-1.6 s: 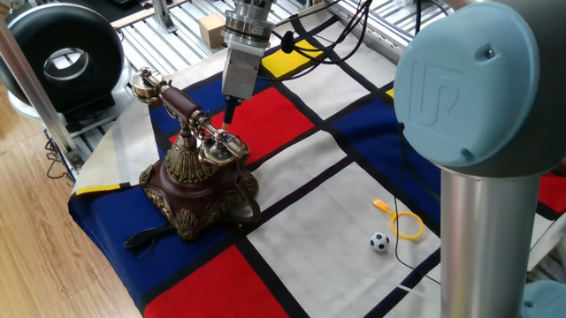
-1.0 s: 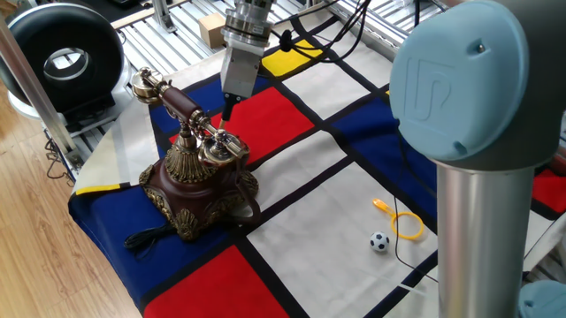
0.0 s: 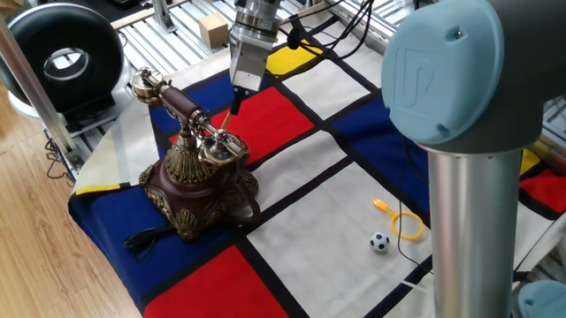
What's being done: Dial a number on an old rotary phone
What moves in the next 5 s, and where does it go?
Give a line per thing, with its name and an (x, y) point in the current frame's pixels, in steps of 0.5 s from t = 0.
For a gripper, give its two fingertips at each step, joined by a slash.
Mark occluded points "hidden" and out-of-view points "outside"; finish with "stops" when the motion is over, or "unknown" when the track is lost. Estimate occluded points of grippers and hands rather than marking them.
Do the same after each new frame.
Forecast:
thin wooden dialing stick: (226, 120) (230, 125) (234, 131) (233, 131) (231, 129) stops
gripper: (232, 111)/(232, 110) (233, 115)/(233, 114) (238, 123)/(239, 123) (236, 124)/(237, 123) (233, 122)/(234, 122) stops

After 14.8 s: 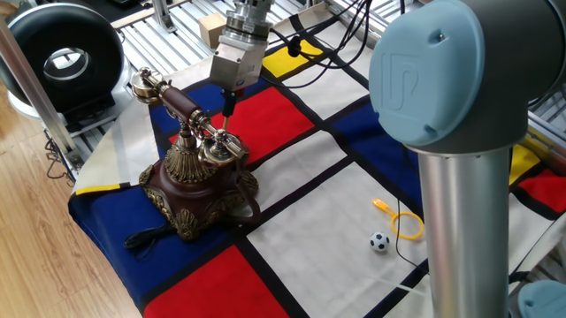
thin wooden dialing stick: (225, 123) (226, 123) (227, 124) (228, 124) (230, 125) (231, 126) (232, 127) (233, 127) stops
gripper: (226, 114)/(227, 113) (227, 114)/(228, 114) (228, 114)/(229, 114) (229, 115)/(230, 114) (230, 115)/(232, 115) (232, 116)/(233, 115) (234, 116)/(235, 116) (235, 117)/(236, 117) stops

